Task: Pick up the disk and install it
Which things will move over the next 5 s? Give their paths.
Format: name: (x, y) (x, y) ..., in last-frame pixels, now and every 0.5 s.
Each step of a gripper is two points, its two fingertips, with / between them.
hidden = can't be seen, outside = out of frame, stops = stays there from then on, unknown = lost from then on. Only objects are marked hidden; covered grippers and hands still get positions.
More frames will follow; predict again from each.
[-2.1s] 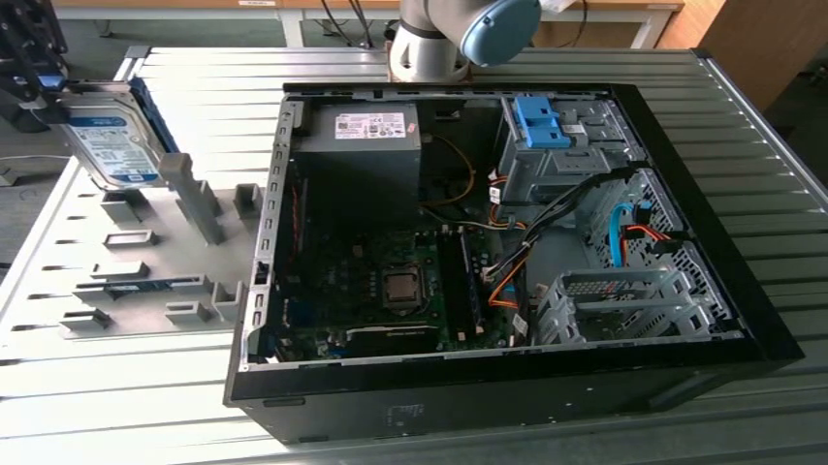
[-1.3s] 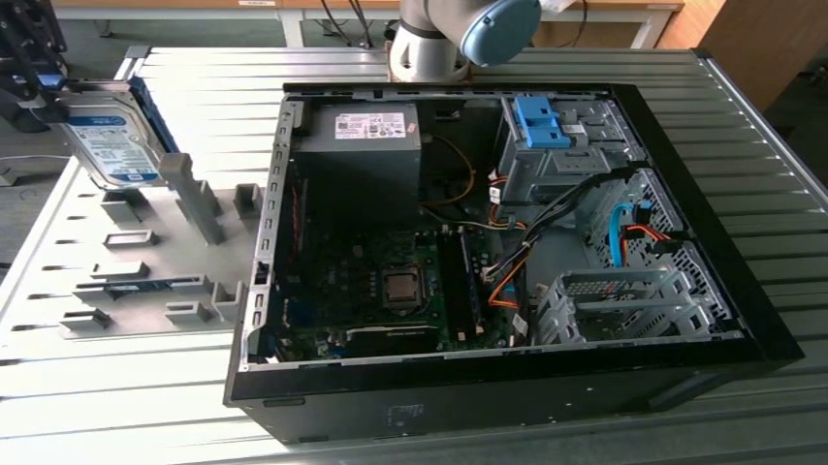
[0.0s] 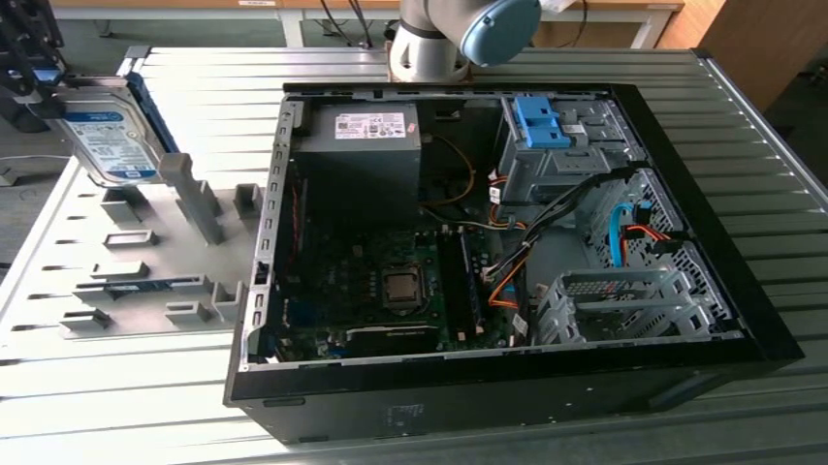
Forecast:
hard disk in blue caddy: (111, 130) (110, 128) (108, 125) (106, 122) (104, 119) (102, 116) (100, 114) stops
gripper: (71, 101)/(61, 118) (70, 99)/(59, 116) (66, 94)/(56, 111) (62, 88)/(51, 105) (60, 85)/(49, 102) (59, 83)/(48, 100) (58, 82)/(46, 98) stops

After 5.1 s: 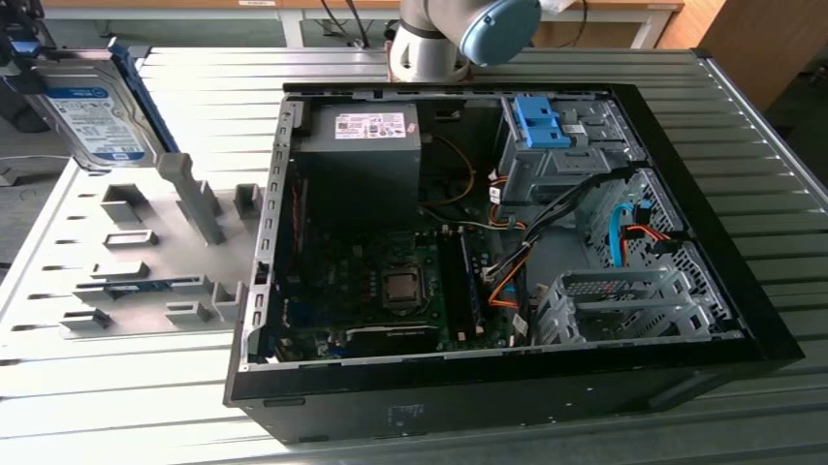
hard disk in blue caddy: (97, 110) (97, 109) (96, 108) (96, 107) (95, 107) (95, 106) (92, 102) (89, 98) (87, 94) (84, 90) (81, 86)
gripper: (54, 77)/(43, 94) (54, 76)/(42, 93) (53, 75)/(42, 92) (53, 75)/(41, 91) (52, 74)/(41, 91) (52, 74)/(40, 90) (50, 72)/(39, 88) (45, 64)/(33, 81) (40, 57)/(28, 74) (38, 54)/(25, 70) (35, 50)/(22, 67)

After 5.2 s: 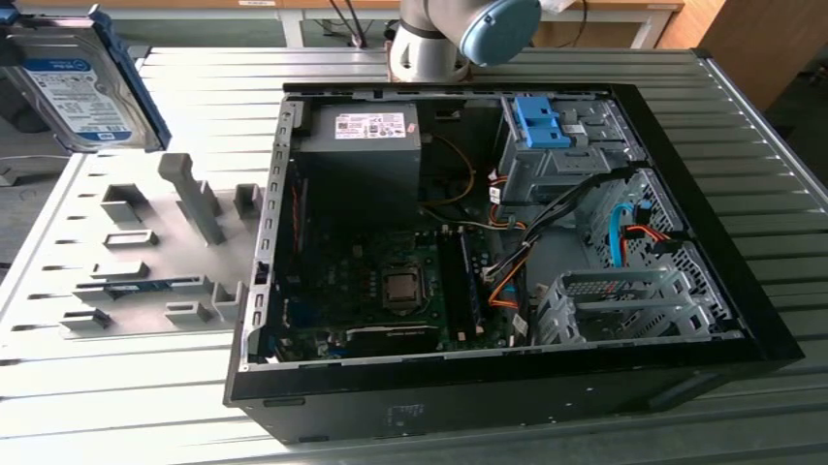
hard disk in blue caddy: (80, 84) (79, 83) (78, 81) (77, 80) (76, 78) (75, 76) (73, 74) (70, 69) (66, 63) (61, 55) (57, 48)
gripper: (34, 49)/(21, 65) (33, 47)/(20, 64) (32, 46)/(19, 62) (31, 44)/(18, 61) (30, 42)/(16, 59) (28, 40)/(15, 57) (26, 37)/(13, 54) (23, 33)/(9, 49) (18, 25)/(3, 42) (11, 16)/outside (5, 8)/outside

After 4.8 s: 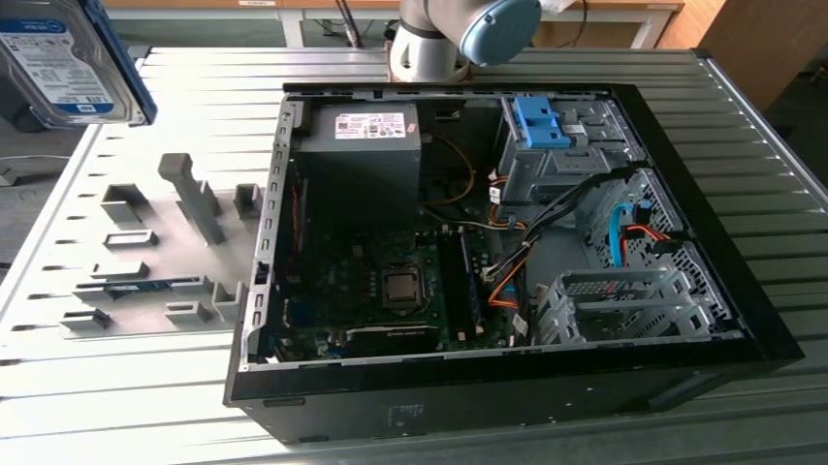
hard disk in blue caddy: (58, 50) (54, 44) (50, 37) (45, 30) (41, 22) (39, 17) stops
gripper: (7, 10)/outside (3, 4)/outside outside outside outside outside outside outside outside stops

